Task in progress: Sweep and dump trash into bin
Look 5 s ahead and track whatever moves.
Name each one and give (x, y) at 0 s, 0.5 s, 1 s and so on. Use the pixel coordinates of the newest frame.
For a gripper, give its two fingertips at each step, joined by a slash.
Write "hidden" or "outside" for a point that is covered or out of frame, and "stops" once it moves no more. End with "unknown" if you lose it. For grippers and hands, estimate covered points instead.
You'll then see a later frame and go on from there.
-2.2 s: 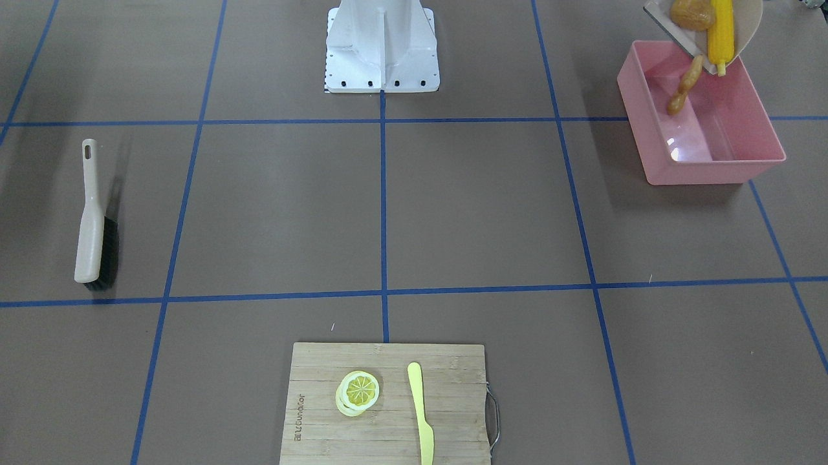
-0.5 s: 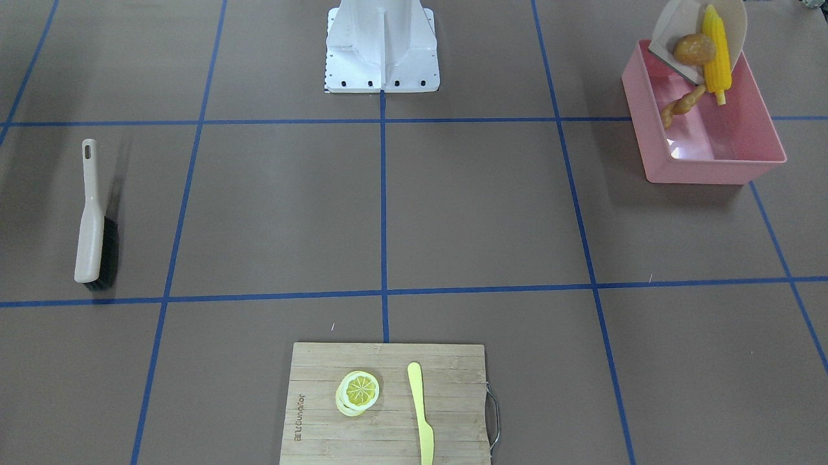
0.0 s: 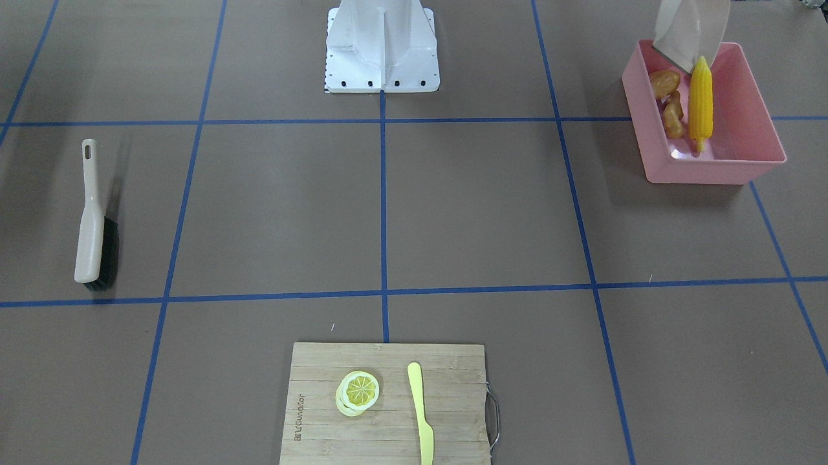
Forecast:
translucent white dustpan: (695, 18) (686, 12) (685, 12) (683, 10) (681, 8) (693, 29) (713, 64) (732, 98) (725, 158) (689, 215) (644, 237)
yellow corn cob: (701, 103) (694, 105) (695, 110) (691, 115) (687, 120) stops
robot's left gripper: outside outside outside outside outside outside outside (760, 30)/(759, 29) (759, 107)/(758, 106) (735, 177)/(735, 176) (724, 229)/(724, 228)

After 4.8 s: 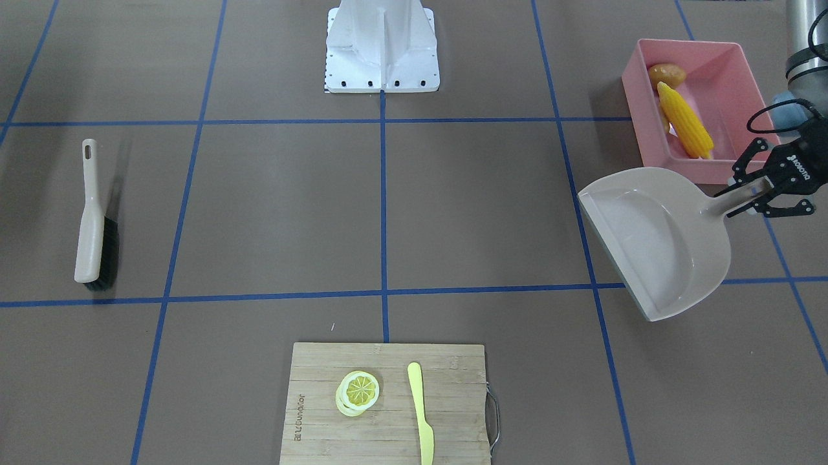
translucent white dustpan: (664, 236) (618, 237) (572, 238) (526, 239) stops
robot's left gripper: (728, 208)/(728, 207) (697, 249)/(696, 248) (619, 249)/(619, 248) (589, 241)/(589, 240) (578, 245)/(577, 231) (583, 254)/(578, 211) (628, 271)/(607, 224) (745, 284)/(691, 243) outside/(780, 206) outside outside

